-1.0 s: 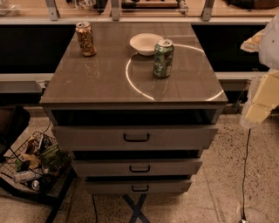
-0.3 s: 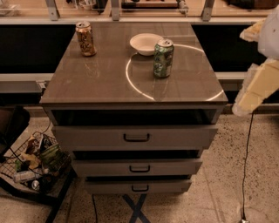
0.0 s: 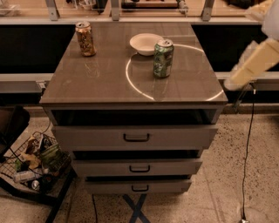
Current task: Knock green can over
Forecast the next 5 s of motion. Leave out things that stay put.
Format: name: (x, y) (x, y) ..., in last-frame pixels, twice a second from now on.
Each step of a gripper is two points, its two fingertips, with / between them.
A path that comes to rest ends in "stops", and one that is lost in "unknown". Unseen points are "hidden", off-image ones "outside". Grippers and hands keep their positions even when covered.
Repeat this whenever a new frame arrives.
green soda can: (163, 58) (163, 58) (163, 58) (163, 58) (163, 58) (163, 58) (163, 58) (163, 58) (163, 58) (161, 60) (158, 60)
robot gripper: (228, 85)/(246, 14) (205, 61)/(236, 5) (185, 49)/(224, 9) (181, 47)/(219, 8) (175, 50)/(212, 14) (168, 54)/(204, 24) (163, 60)/(199, 32) (160, 65)/(194, 38) (157, 69)/(190, 42) (156, 64)/(172, 49) (154, 62)/(165, 51)

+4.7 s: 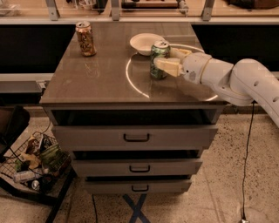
green soda can: (160, 60) (157, 60) (156, 61) (157, 50) (163, 48) (170, 51) (171, 60) (168, 67) (161, 72) stops
robot gripper: (155, 62)/(167, 51) (153, 63)/(164, 51) (152, 63)/(163, 51) (153, 53)/(162, 40) (159, 52)/(165, 36) (166, 57)/(170, 39) (167, 66)/(169, 47) (164, 75)/(165, 55) (156, 80)/(156, 60) stops

